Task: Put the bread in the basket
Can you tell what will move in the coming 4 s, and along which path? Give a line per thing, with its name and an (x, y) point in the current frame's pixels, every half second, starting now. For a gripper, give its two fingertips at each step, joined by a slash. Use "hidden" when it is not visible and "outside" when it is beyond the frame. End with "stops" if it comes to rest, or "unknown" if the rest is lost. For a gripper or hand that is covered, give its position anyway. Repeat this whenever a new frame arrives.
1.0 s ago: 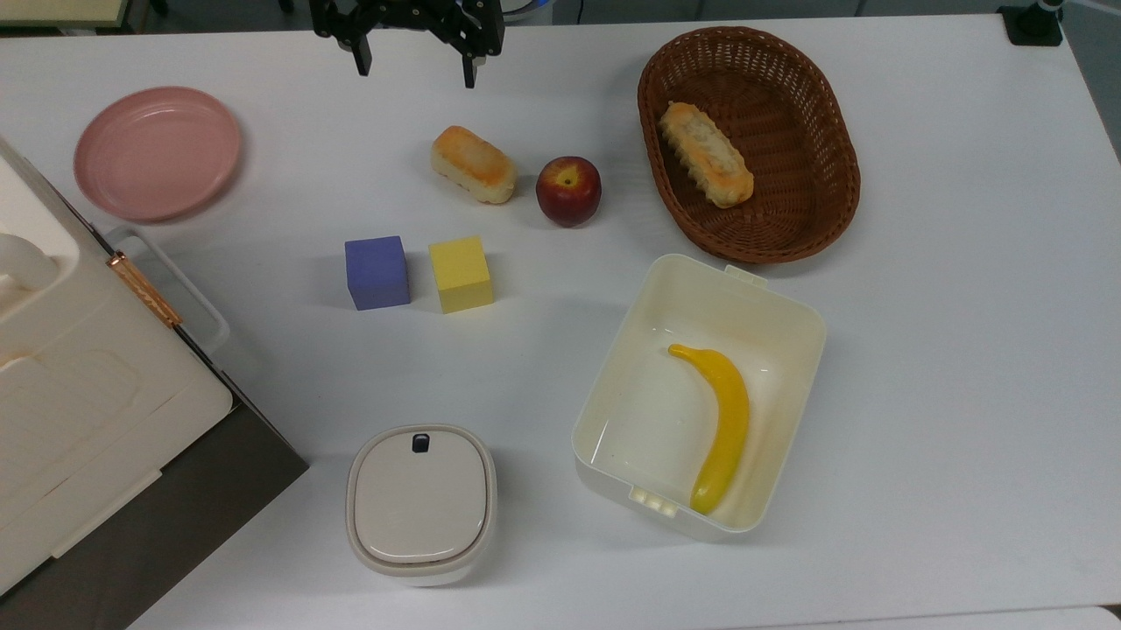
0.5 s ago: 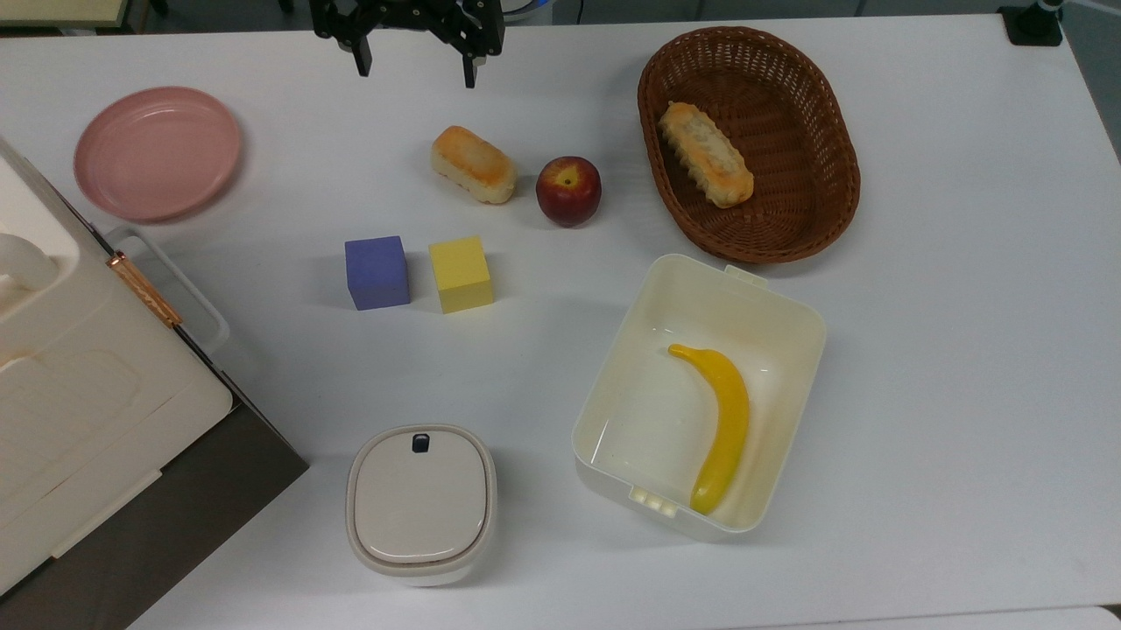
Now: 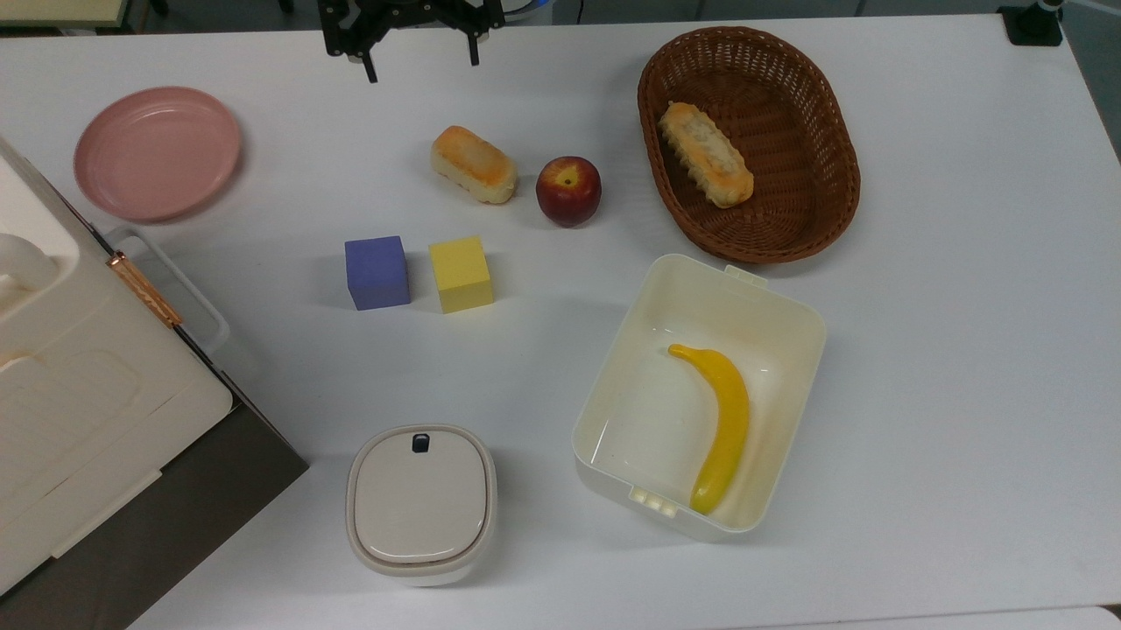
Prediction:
short golden bread roll: (475, 164) (475, 164) (475, 164) (475, 164) (475, 166) (531, 152) (684, 116) (743, 116) (743, 119)
gripper: (376, 72)/(468, 58) (386, 89)/(463, 63) (431, 144)/(496, 113) (432, 174)/(492, 142) (450, 172)/(488, 151) (486, 148)/(514, 133) (663, 120)/(698, 106) (722, 90)/(789, 73) (502, 93)/(594, 102)

